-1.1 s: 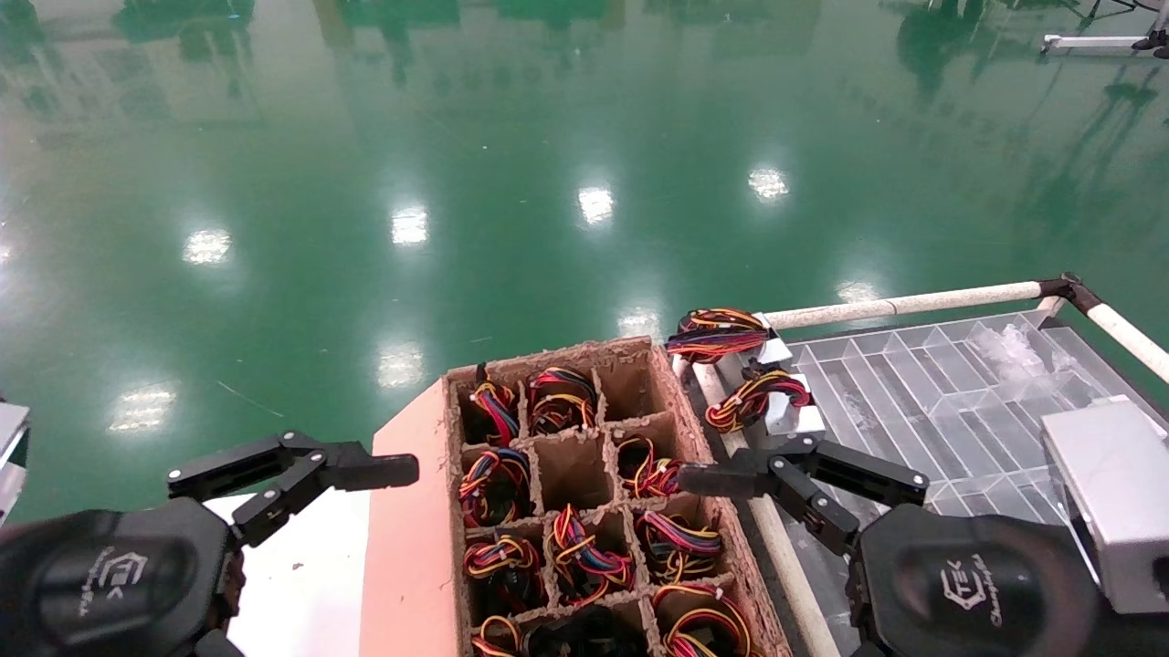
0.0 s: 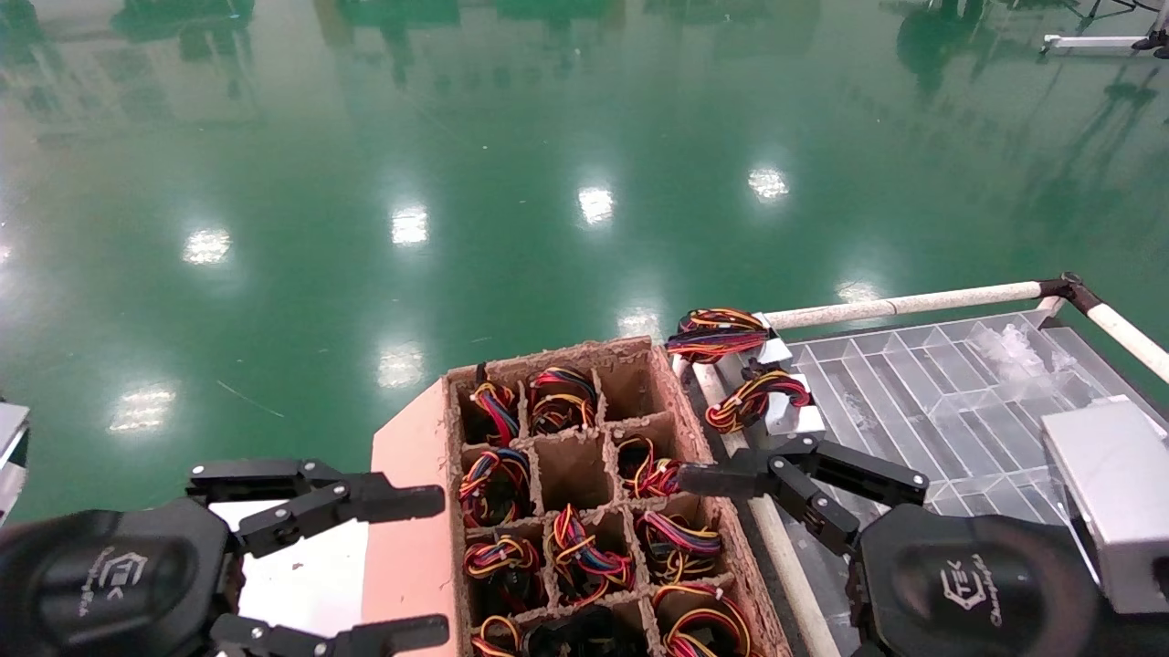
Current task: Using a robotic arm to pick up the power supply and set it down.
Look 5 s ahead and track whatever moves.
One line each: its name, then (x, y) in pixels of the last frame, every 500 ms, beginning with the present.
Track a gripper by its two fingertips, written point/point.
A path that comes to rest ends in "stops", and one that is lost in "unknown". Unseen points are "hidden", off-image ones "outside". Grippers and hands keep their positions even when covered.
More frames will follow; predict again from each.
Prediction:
grey power supply with coloured cables: (590, 558) (590, 558) (590, 558) (590, 558) (590, 558) (588, 550) (586, 505) (631, 360) (795, 248) (861, 366) (899, 461)
robot's left gripper: (433, 632)/(433, 492) (447, 583)/(447, 526) (450, 560)/(449, 547) (450, 558)/(450, 548) (449, 563)/(449, 544) (445, 594)/(444, 517) (426, 646)/(427, 483) outside/(416, 470) stops
robot's right gripper: outside/(690, 521) outside/(693, 527) outside/(673, 553) (604, 627)/(617, 535) (588, 583)/(599, 522) (584, 558)/(589, 534) (584, 439)/(587, 432) (650, 229)/(653, 223) (881, 160)/(885, 153) (991, 292)/(995, 286) (923, 383)/(926, 377)

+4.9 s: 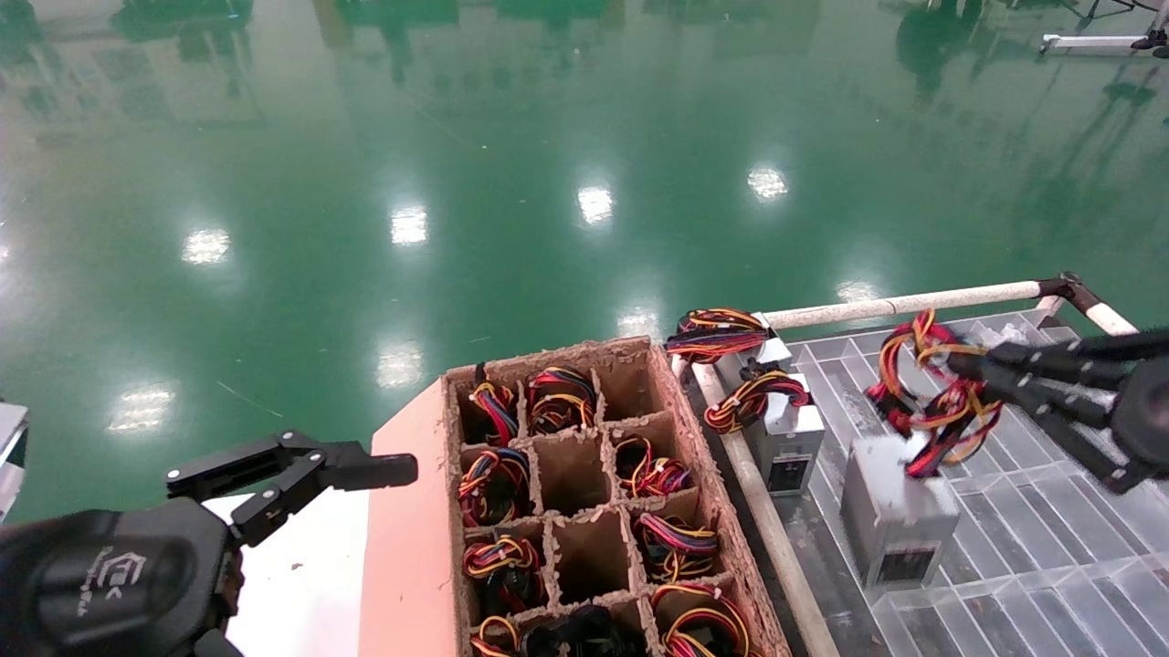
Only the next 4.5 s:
grey power supply with coloured cables: (913, 460) (844, 467) (838, 484) (846, 488) (848, 495) (838, 505) (821, 517) stops
robot's right gripper: (940, 372)/(943, 366) (871, 402)/(874, 397) (867, 420)/(869, 416) (888, 430)/(891, 425) (888, 425)/(895, 413) (884, 405)/(906, 367) (841, 436)/(872, 363) (790, 483)/(816, 386) (740, 555)/(755, 433) outside/(699, 507)

